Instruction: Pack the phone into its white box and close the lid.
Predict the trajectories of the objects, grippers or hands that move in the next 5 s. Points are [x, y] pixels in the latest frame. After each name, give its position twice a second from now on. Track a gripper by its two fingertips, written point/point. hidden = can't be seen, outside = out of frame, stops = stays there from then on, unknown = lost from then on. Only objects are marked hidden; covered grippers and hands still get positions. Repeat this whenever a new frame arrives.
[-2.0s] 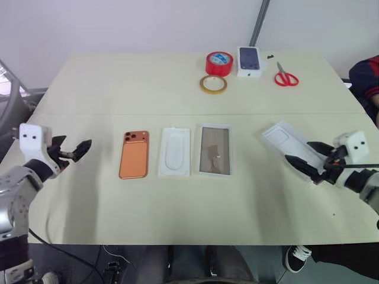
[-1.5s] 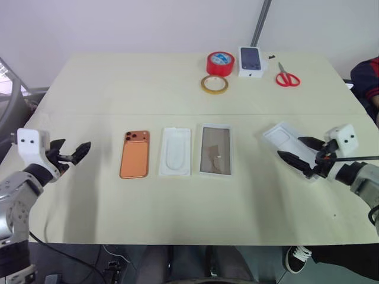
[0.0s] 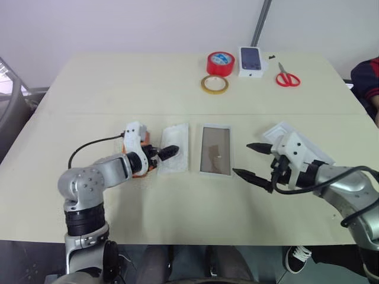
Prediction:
white insert tray: [174, 149] [175, 151] [180, 151] [169, 137] [159, 118] [167, 127] [186, 145] [187, 150] stops
white box base with brown interior: [216, 150] [216, 150] [216, 150] [216, 150] [197, 154] [187, 151] stops
left gripper: [179, 147]/[162, 151] [177, 147]/[162, 151] [171, 151]/[171, 159] [159, 137]/[158, 146] [148, 119]/[147, 128] [156, 126]/[155, 136] [178, 141]/[175, 150] [176, 139]/[168, 142] [144, 136]/[128, 131] [137, 153]/[121, 145] [122, 154]/[102, 155]
right gripper: [232, 169]/[246, 145] [226, 174]/[239, 149] [216, 179]/[226, 152] [214, 183]/[222, 160] [196, 182]/[205, 161] [189, 182]/[197, 160] [216, 167]/[222, 146] [210, 160]/[216, 142] [196, 136]/[198, 133] [180, 140]/[181, 138] [161, 149]/[162, 147]

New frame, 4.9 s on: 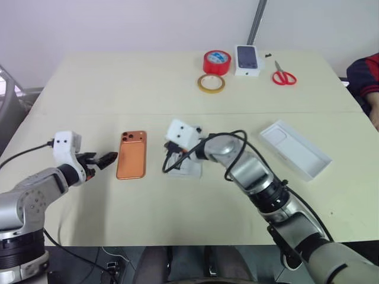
orange phone: [134, 154] [134, 154] [139, 152] [139, 151] [139, 150] [141, 148] [176, 137] [181, 143] [186, 148] stops
left gripper: [118, 154]/[97, 154] [140, 156]/[123, 160] [149, 158]/[131, 162] [148, 152]/[133, 158] [142, 152]/[136, 157] [141, 149]/[137, 154] [176, 139]/[172, 144] [179, 138]/[175, 144] [182, 138]/[178, 143] [164, 139]/[160, 143] [165, 144]/[163, 147]
right gripper: [165, 146]/[166, 144] [147, 163]/[147, 160] [148, 165]/[149, 162] [147, 166]/[148, 163] [150, 166]/[150, 163] [171, 150]/[172, 148] [220, 147]/[220, 145] [224, 147]/[225, 145] [229, 147]/[229, 144] [230, 144]/[231, 142] [215, 147]/[216, 144]

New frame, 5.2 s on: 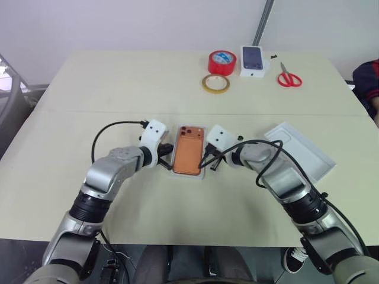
orange phone: [188, 150] [230, 164] [260, 185] [260, 185] [260, 185] [260, 185] [260, 185] [260, 185] [260, 185] [260, 185] hidden
white box base with brown interior: [187, 151] [230, 166] [261, 186] [261, 186] [261, 186] [261, 186] [261, 186] [261, 186] [261, 186] [261, 186] hidden
white box lid with orange phone picture: [298, 151] [298, 151] [298, 151] [298, 151] [298, 151] [300, 154] [262, 133] [221, 162] [244, 168] [246, 173] [252, 177]
left gripper: [174, 146]/[173, 149] [212, 160]/[211, 163] [239, 179]/[237, 182] [230, 171]/[229, 173] [205, 160]/[205, 163] [202, 167]/[201, 170] [197, 160]/[196, 162] [208, 155]/[207, 157] [237, 160]/[236, 163] [224, 158]/[223, 160] [221, 163]/[220, 165]
right gripper: [205, 150]/[205, 147] [243, 162]/[244, 160] [273, 180]/[274, 178] [281, 174]/[284, 171] [287, 162]/[300, 154] [287, 164]/[296, 161] [254, 137]/[257, 139] [214, 161]/[218, 164] [255, 157]/[258, 158] [274, 160]/[275, 158] [274, 167]/[275, 164]

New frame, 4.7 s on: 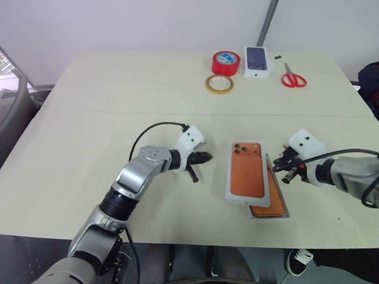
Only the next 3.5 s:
white box lid with orange phone picture: [246, 173] [255, 180] [264, 186] [267, 186] [267, 186] [266, 185] stops
left gripper: [213, 156]/[211, 158] [227, 167]/[226, 169] [240, 177]/[239, 180] [243, 177]/[242, 179] [243, 177]/[242, 179] [243, 167]/[242, 169] [245, 155]/[243, 158] [248, 158]/[247, 160]
right gripper: [273, 163]/[274, 160] [275, 169]/[276, 167] [278, 175]/[280, 172] [281, 176]/[282, 173] [281, 175]/[282, 173] [283, 175]/[285, 172] [280, 182]/[282, 180] [270, 194]/[271, 192]

